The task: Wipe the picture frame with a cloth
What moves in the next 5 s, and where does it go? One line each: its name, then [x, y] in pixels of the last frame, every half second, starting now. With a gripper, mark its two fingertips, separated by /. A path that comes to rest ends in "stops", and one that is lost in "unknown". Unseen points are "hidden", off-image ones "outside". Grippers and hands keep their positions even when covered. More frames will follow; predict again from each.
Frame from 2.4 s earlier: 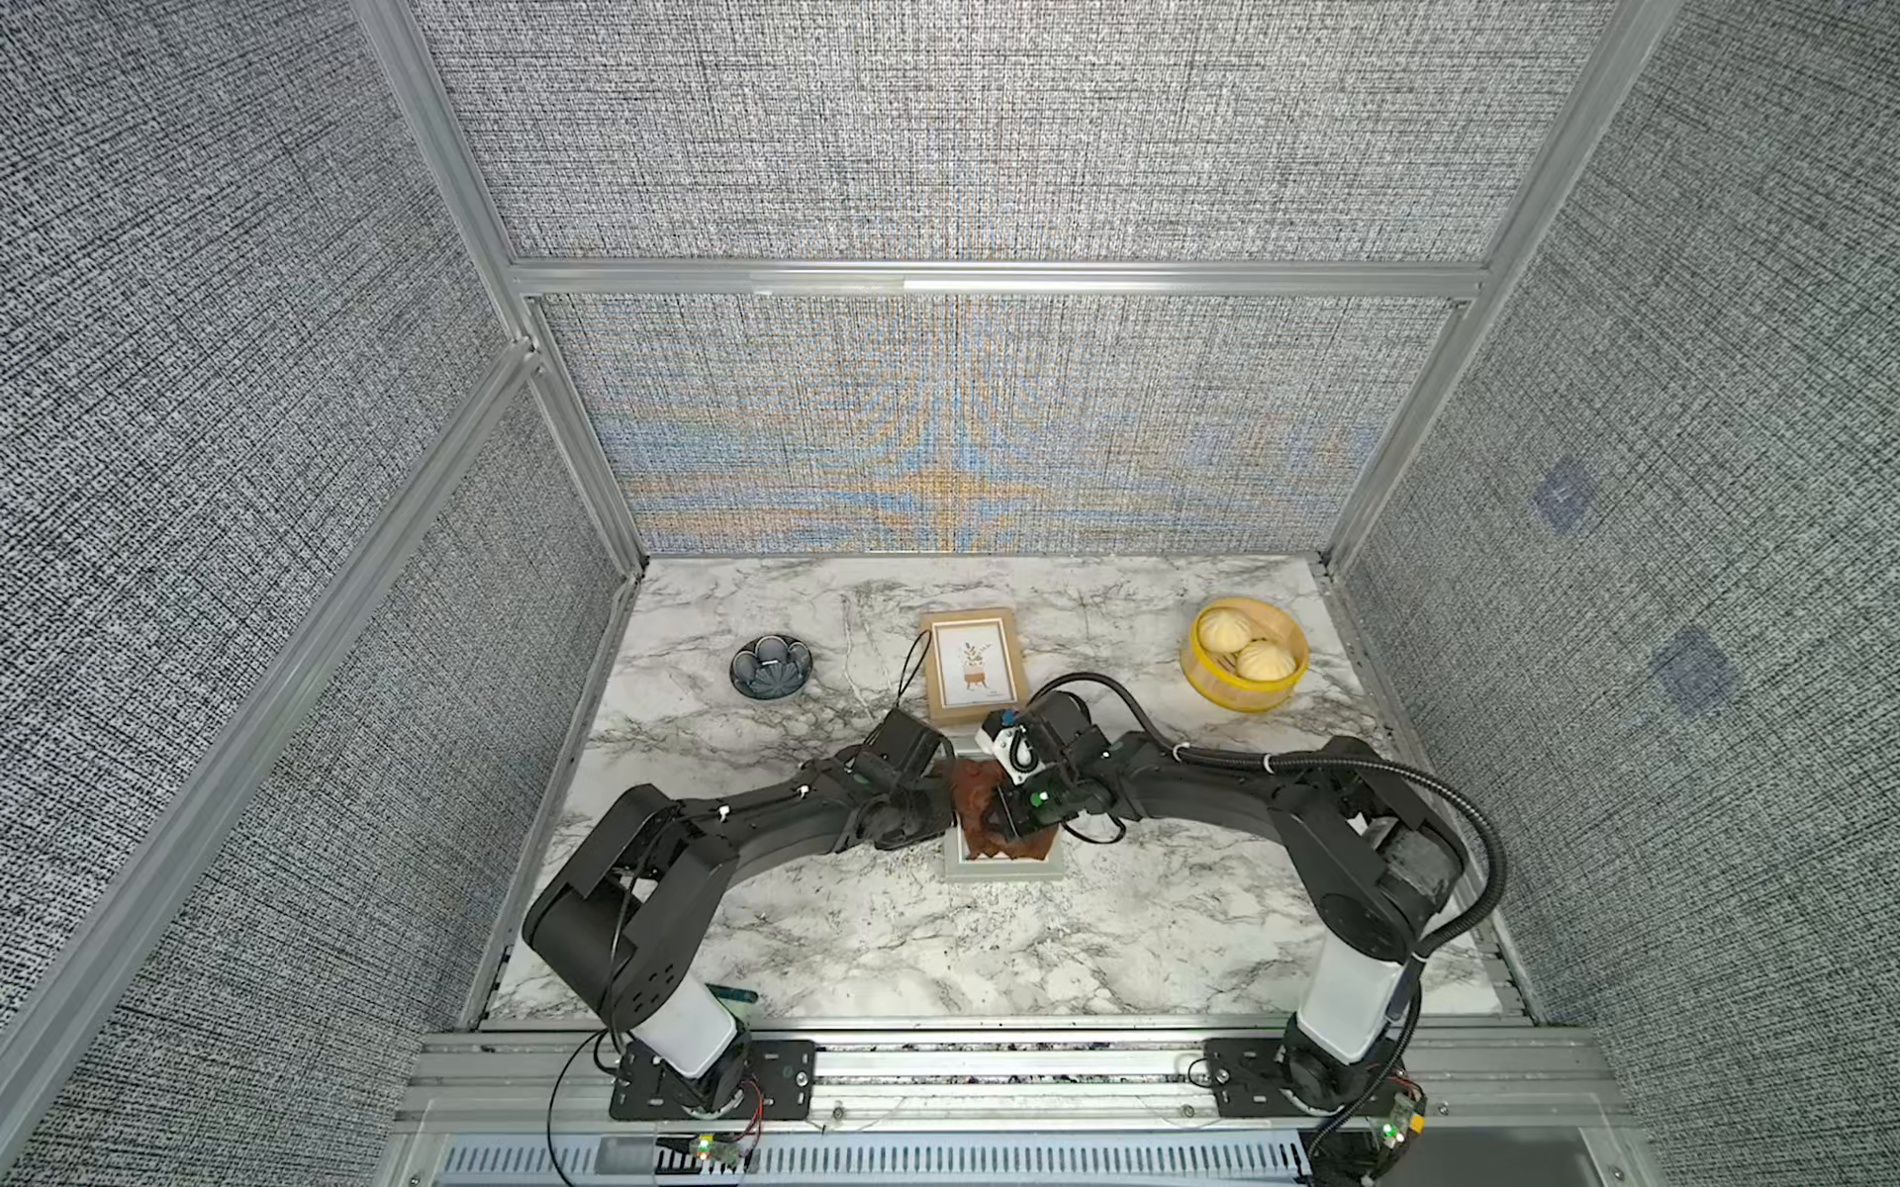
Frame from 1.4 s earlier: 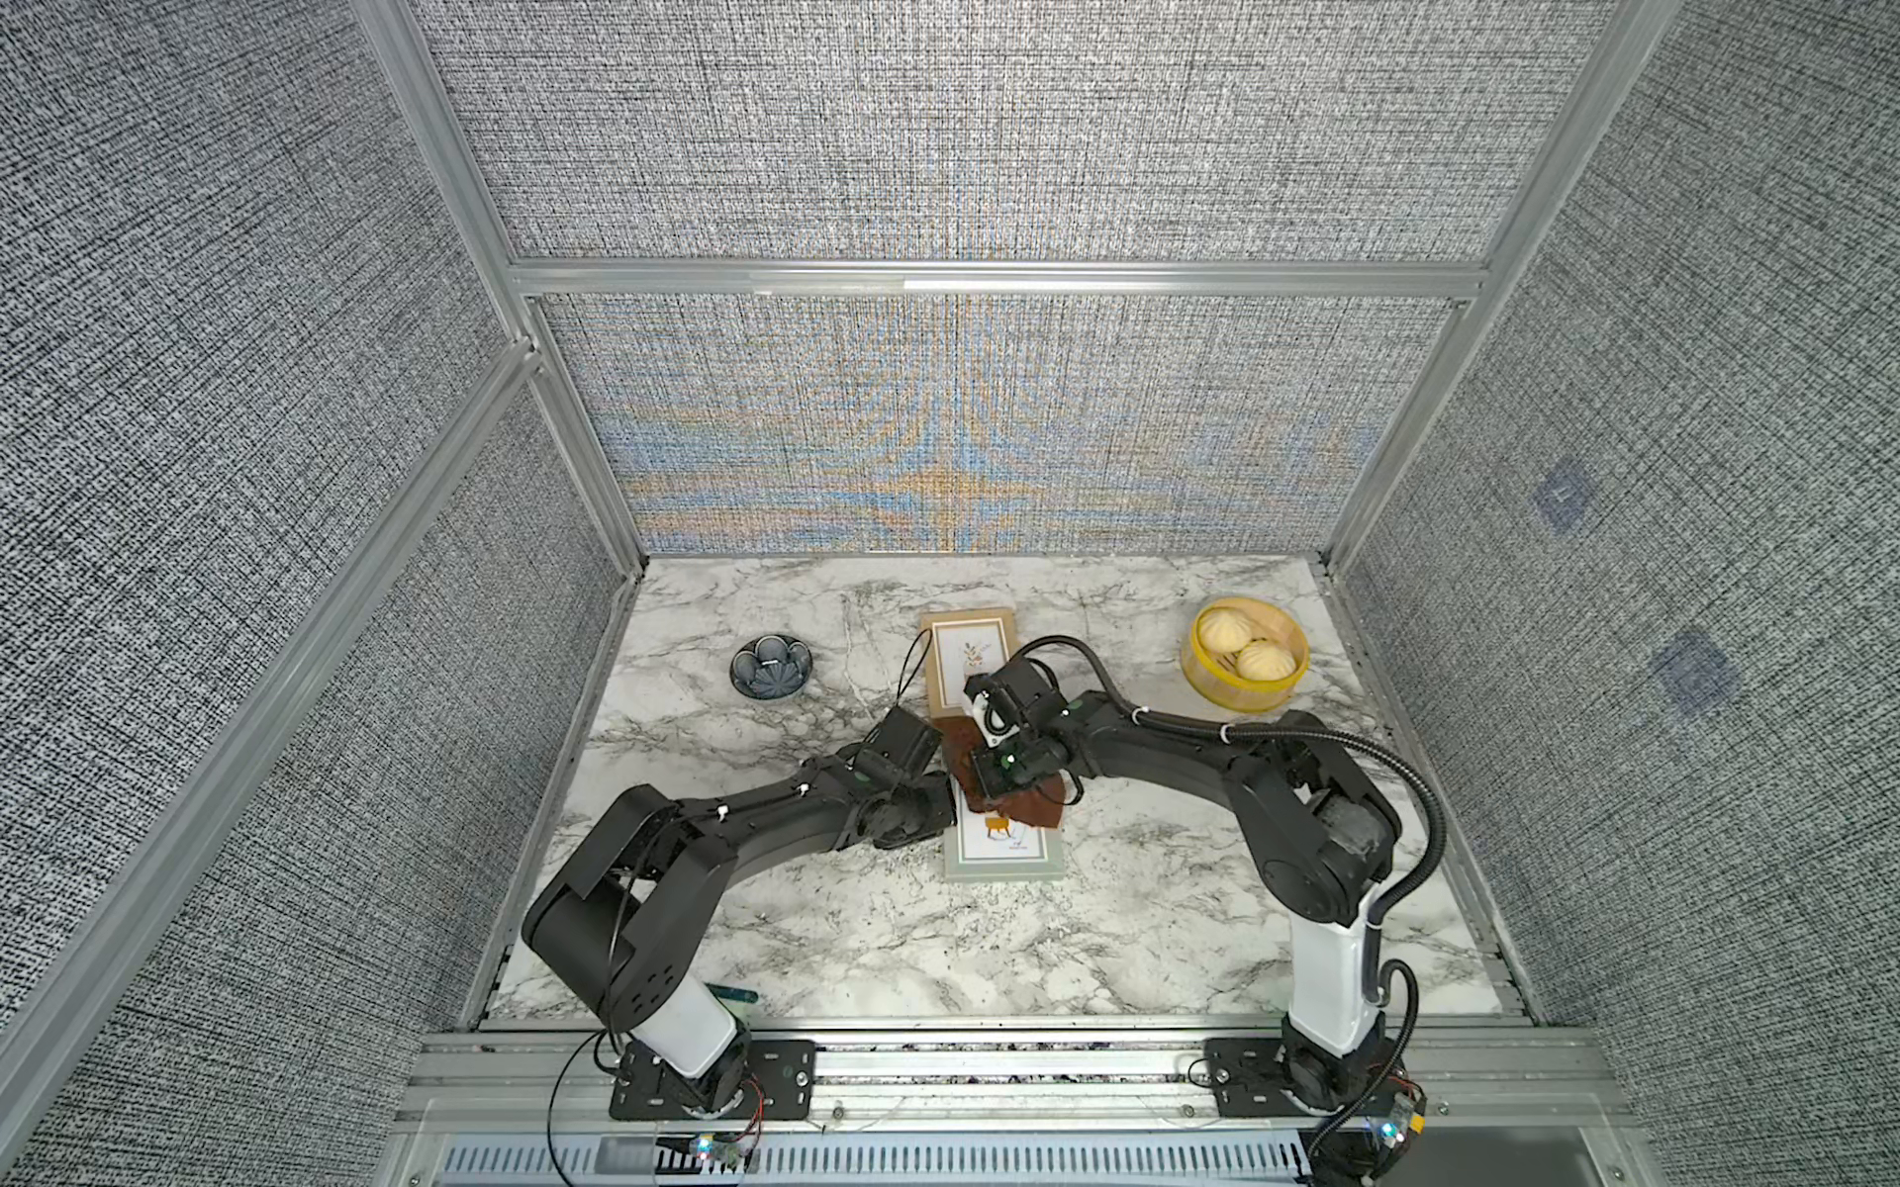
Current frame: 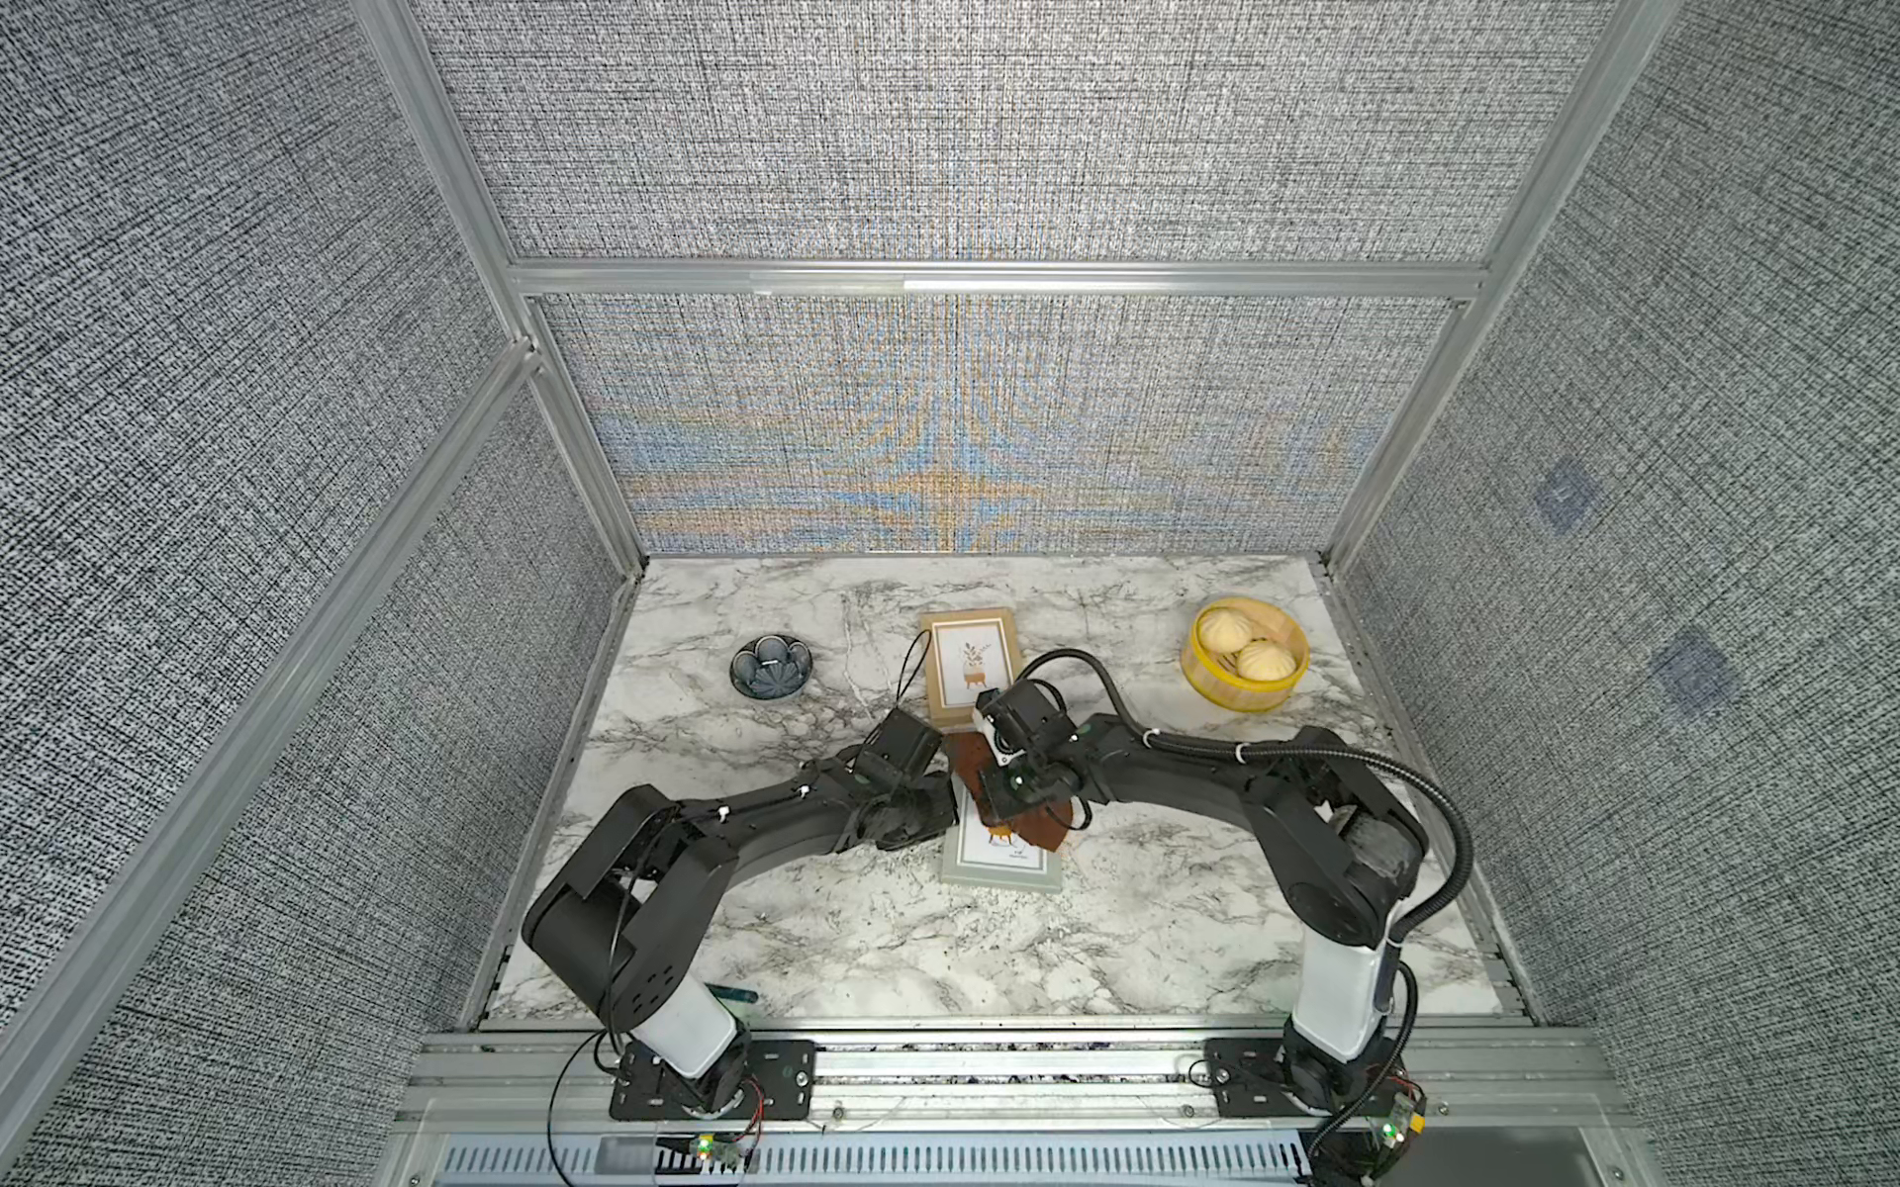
brown cloth: [1006, 792] [1012, 816] [1018, 819] [1020, 825] [1021, 831] [1031, 822] [1036, 821] [1036, 832] [1036, 839] [1034, 838] [1041, 781]
robot's right gripper: [989, 795]/[993, 794] [992, 818]/[996, 816] [994, 828]/[997, 826] [1023, 840]/[1027, 837] [1016, 843]/[1020, 841] [990, 843]/[994, 841] [1025, 810]/[1029, 808] [1028, 797]/[1032, 795] [1033, 846]/[1037, 843] [1032, 864]/[1036, 861] [1032, 777]/[1037, 775]

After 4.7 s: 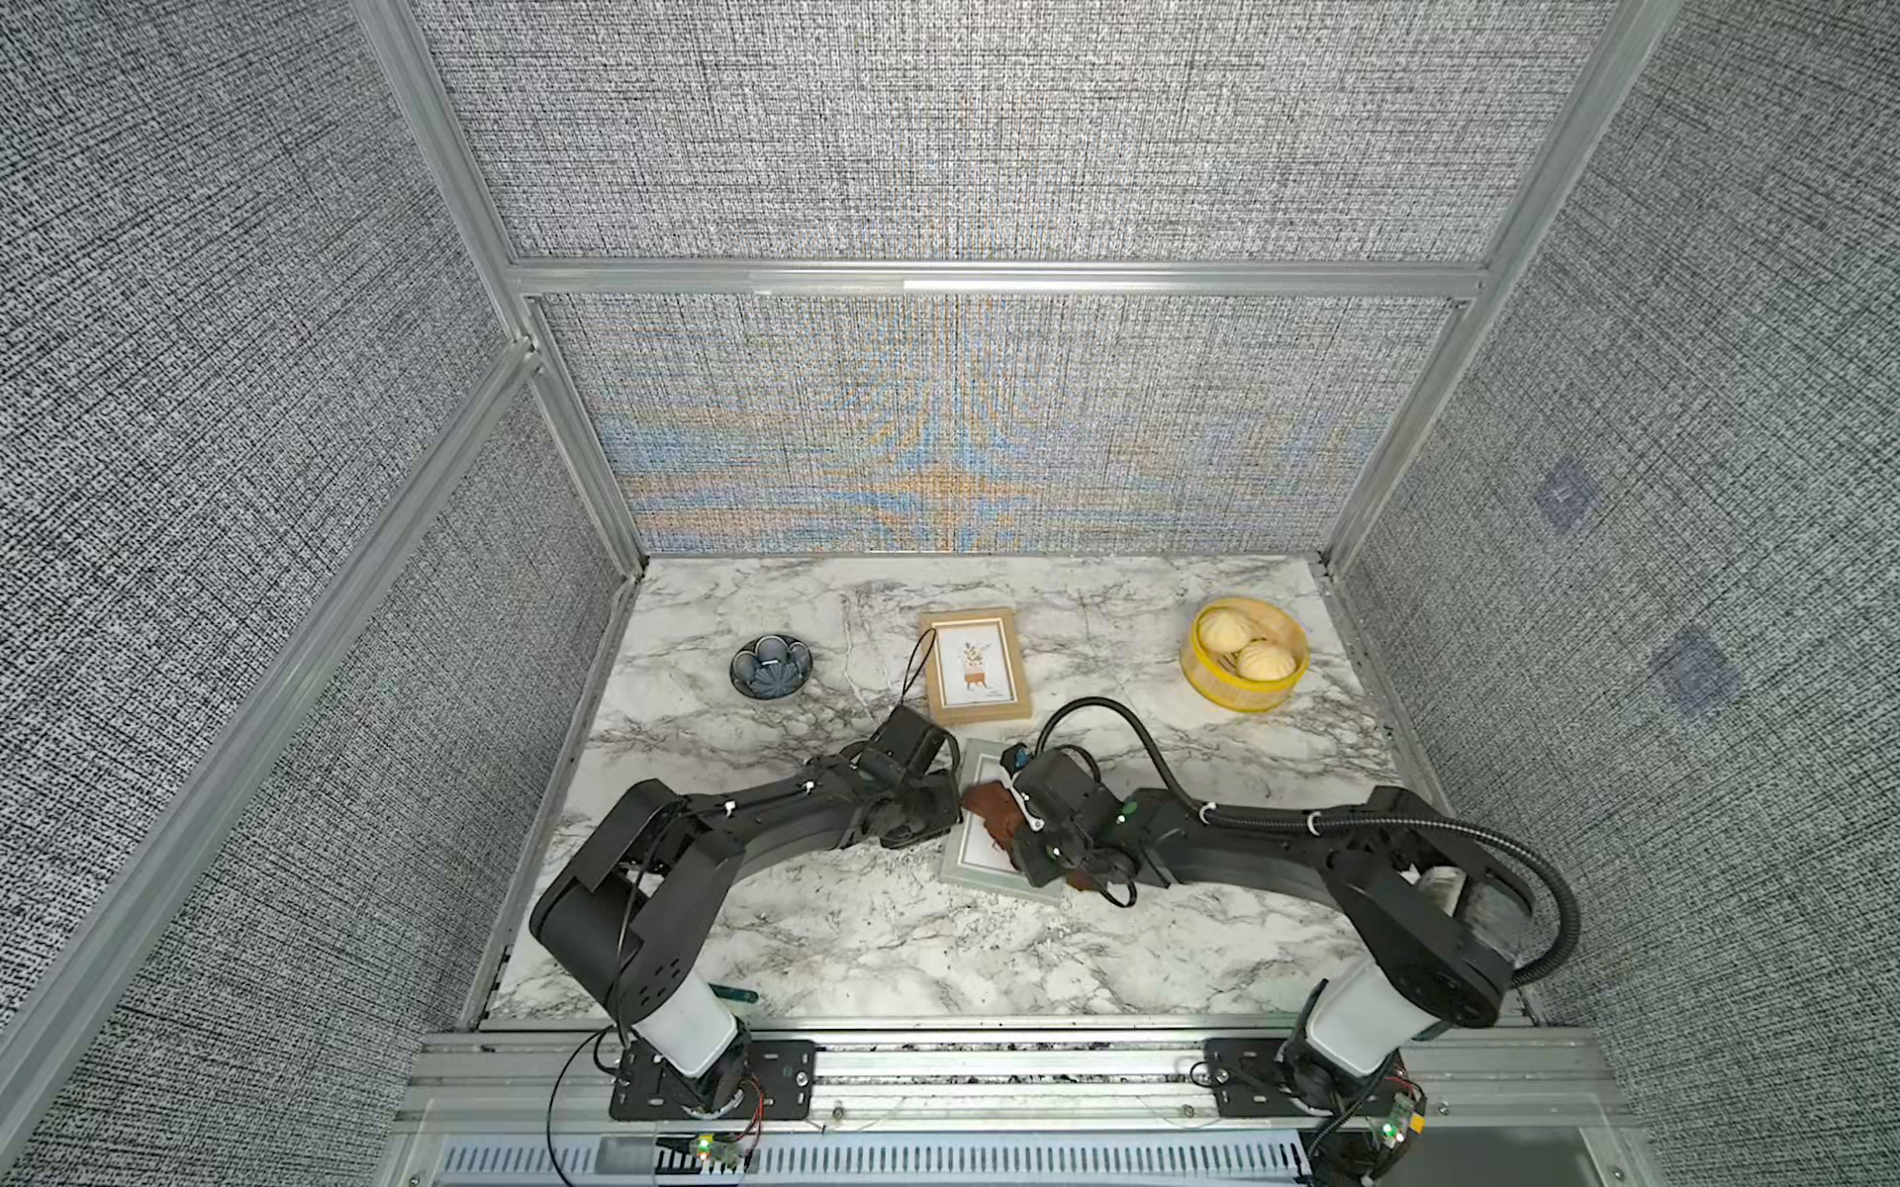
brown cloth: [1033, 837] [1043, 785] [1045, 816] [1043, 777] [1047, 795] [1041, 810] [1015, 828] [1024, 840] [1003, 816] [1058, 772] [1021, 779]
robot's right gripper: [1028, 845]/[1032, 842] [1031, 773]/[1036, 772] [1038, 823]/[1042, 821] [1042, 792]/[1047, 790] [1042, 817]/[1047, 816] [1039, 799]/[1043, 797] [1008, 845]/[1011, 842] [1029, 855]/[1032, 852] [994, 830]/[998, 828] [1071, 751]/[1076, 750] [1025, 791]/[1029, 789]

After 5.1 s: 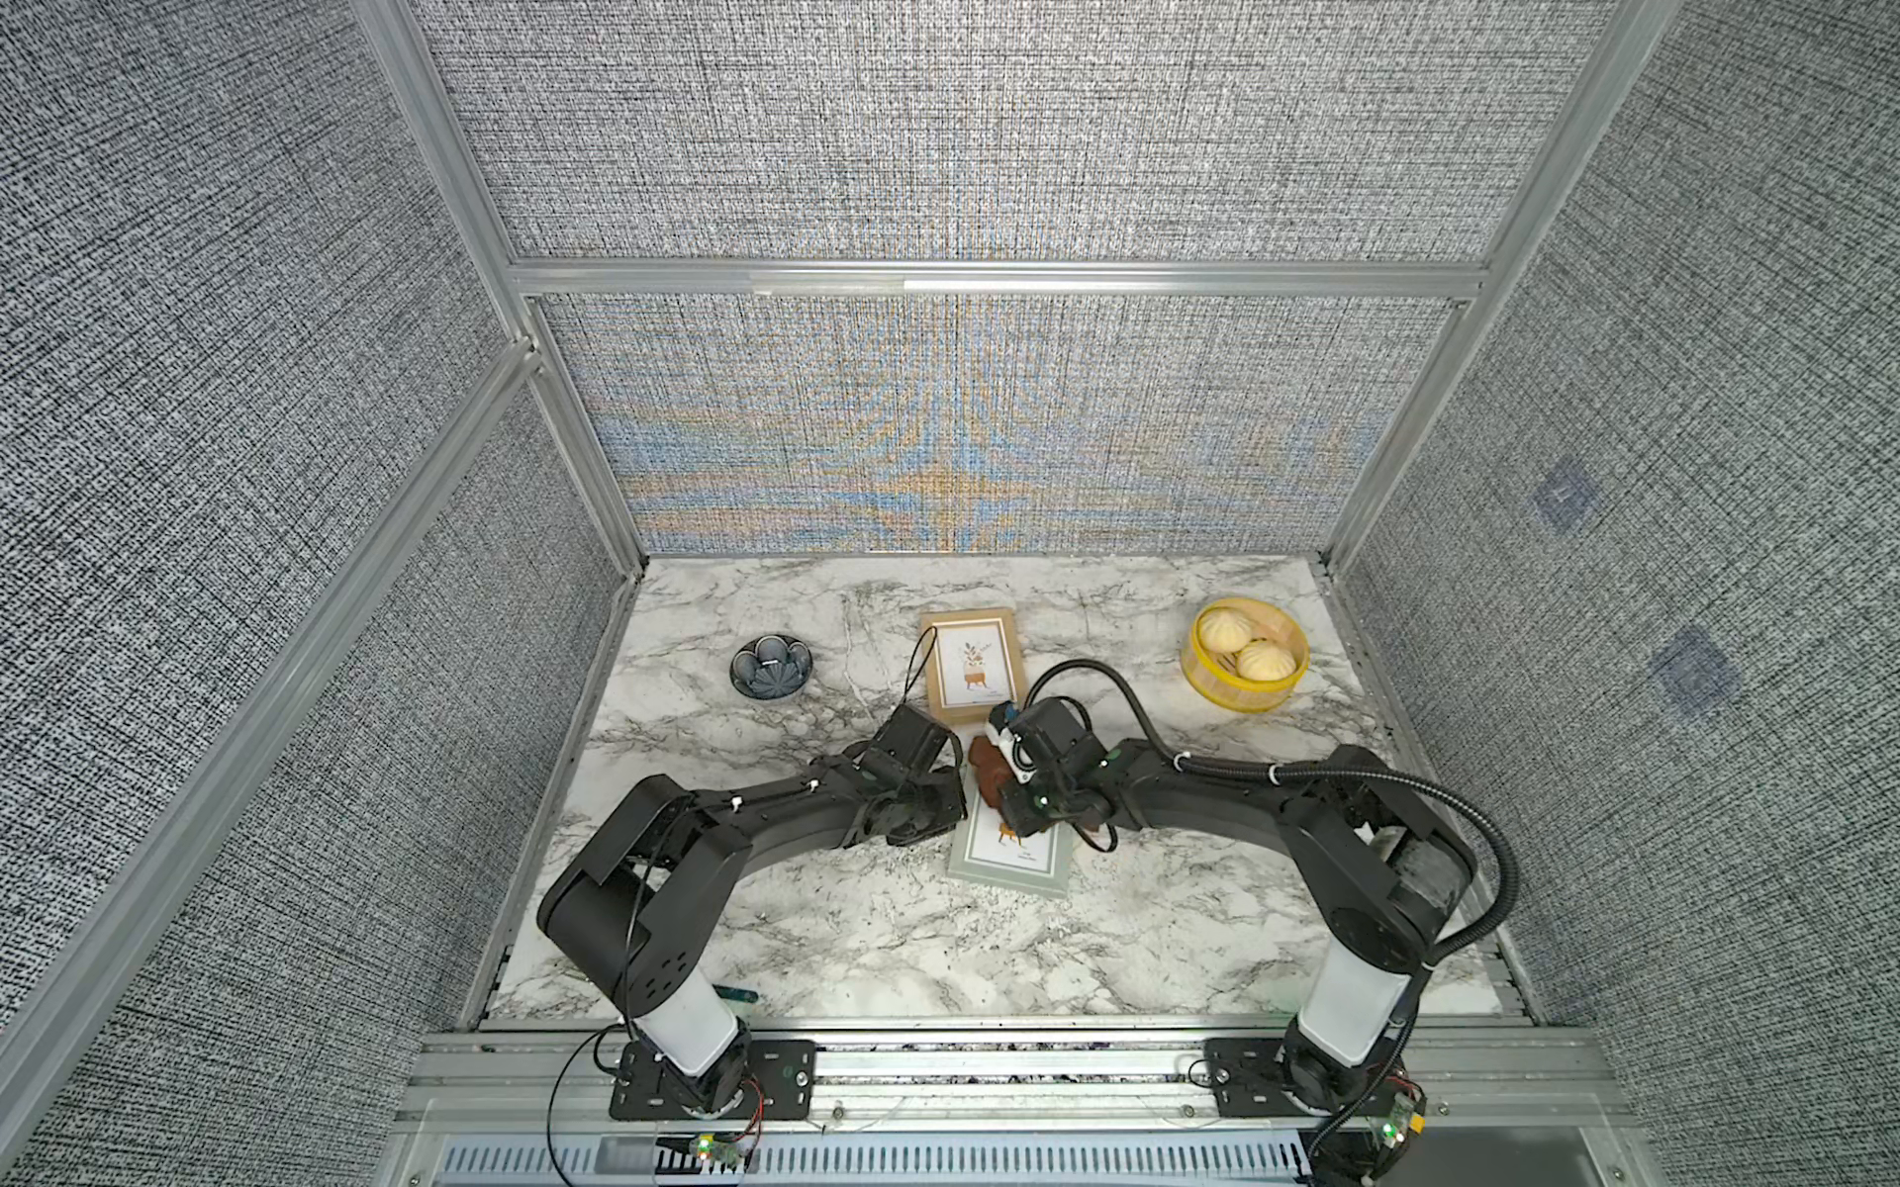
brown cloth: [1009, 783] [1028, 800] [1026, 767] [1021, 774] [1015, 780] [1063, 744] [1142, 726] [1182, 782] [1195, 777] [1160, 782] [1157, 788]
robot's left gripper: [951, 825]/[953, 824] [953, 824]/[954, 824] [957, 822]/[958, 822] [956, 821]/[957, 820] [956, 821]/[957, 820] [955, 818]/[956, 818] [945, 775]/[976, 768] [868, 757]/[923, 741] [750, 727]/[826, 700] [981, 687]/[1031, 683] [1103, 720]/[1131, 707]
robot's right gripper: [1007, 806]/[1011, 803] [1041, 845]/[1045, 843] [1006, 772]/[1011, 771] [997, 780]/[1000, 779] [1016, 797]/[1020, 795] [1009, 771]/[1013, 769] [1162, 731]/[1167, 731] [1157, 788]/[1213, 798] [1189, 707]/[1268, 722] [1133, 750]/[1192, 748] [1125, 744]/[1177, 735]

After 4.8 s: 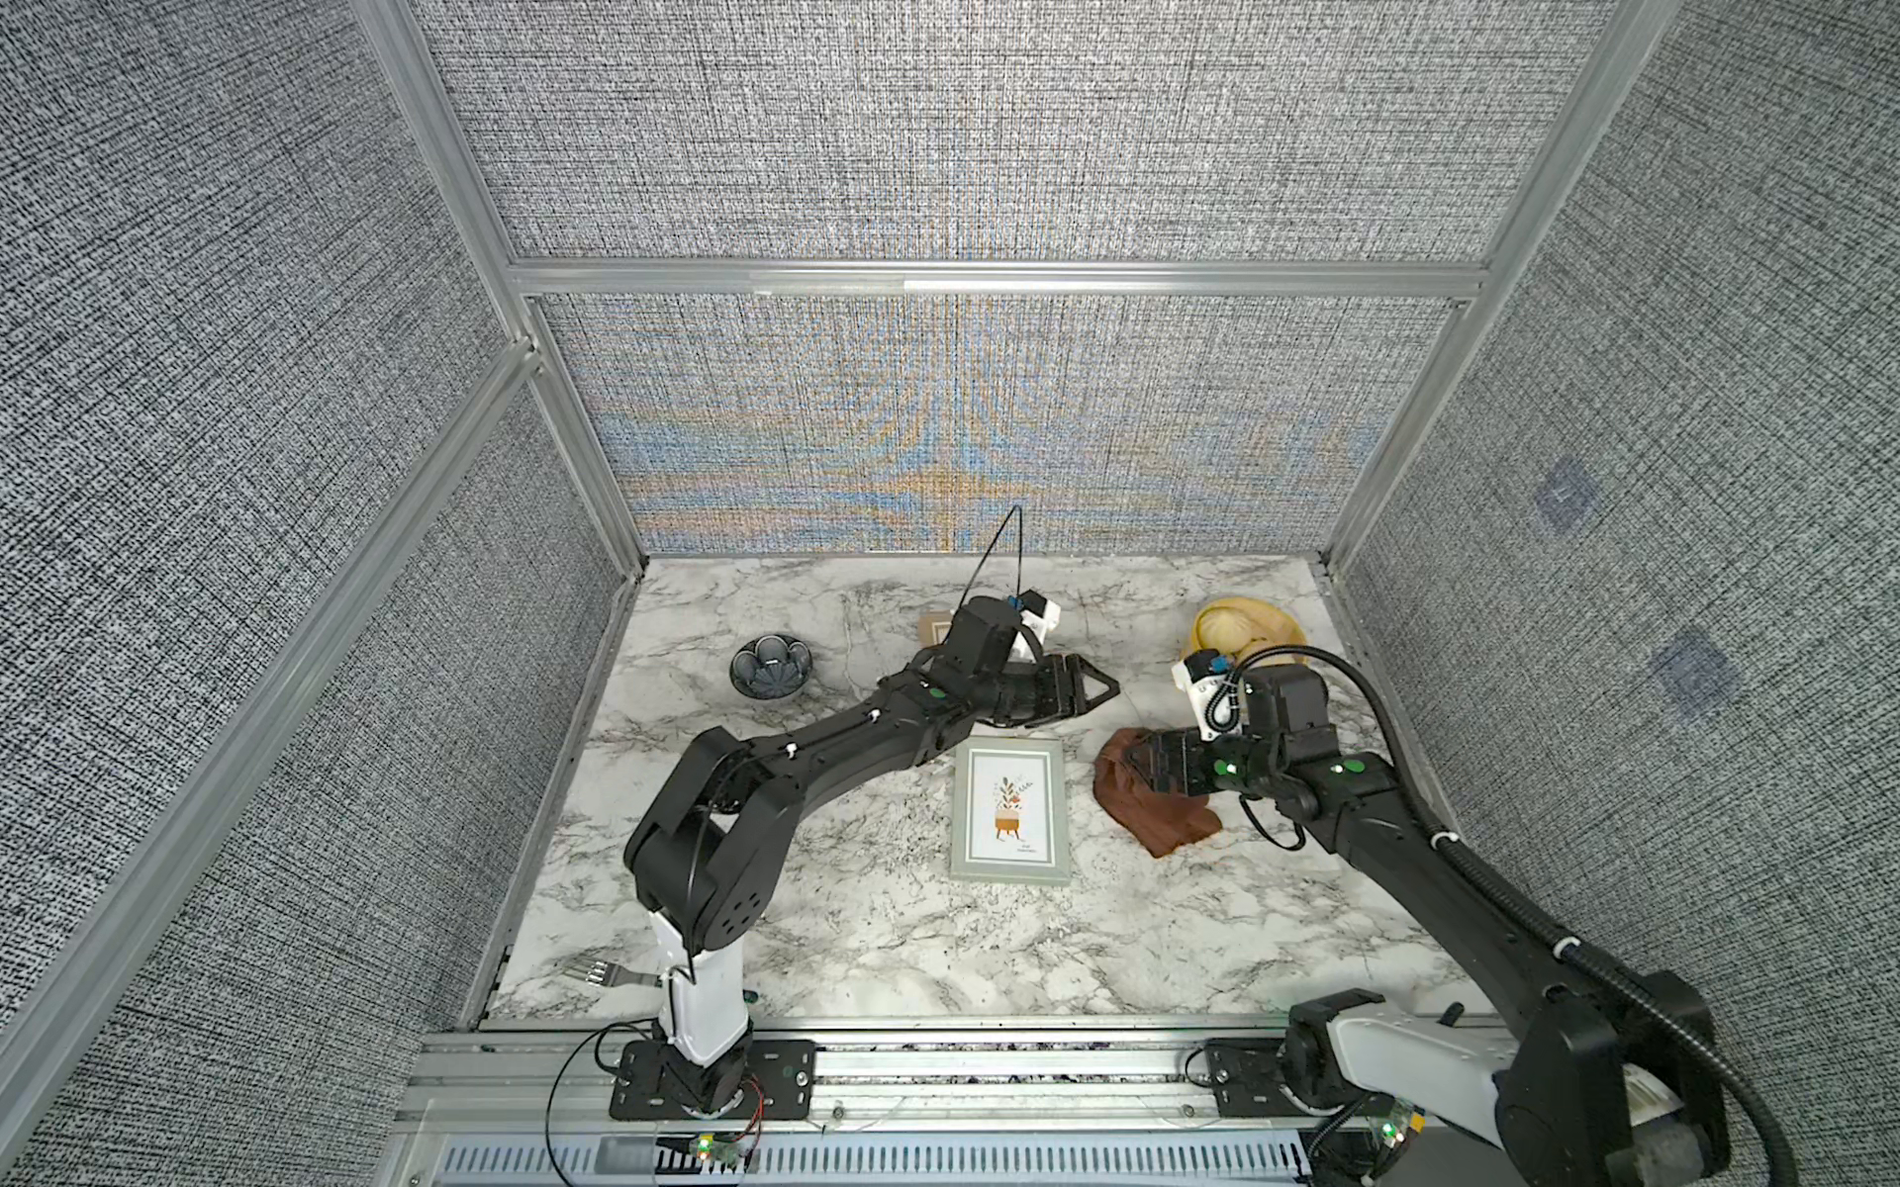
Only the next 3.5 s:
robot's left gripper: [1084, 697]/[1117, 687] [1129, 729]/[1131, 728] [1127, 721]/[1129, 720] [1061, 674]/[1130, 673] [818, 683]/[895, 676] [672, 741]/[750, 720] [705, 716]/[782, 713] [690, 704]/[765, 695]
robot's right gripper: [1125, 752]/[1177, 744] [1126, 742]/[1177, 733] [1186, 702]/[1253, 704] [1230, 682]/[1314, 703] [1231, 710]/[1313, 729] [1213, 728]/[1291, 733] [1196, 722]/[1270, 720] [1194, 713]/[1267, 712]

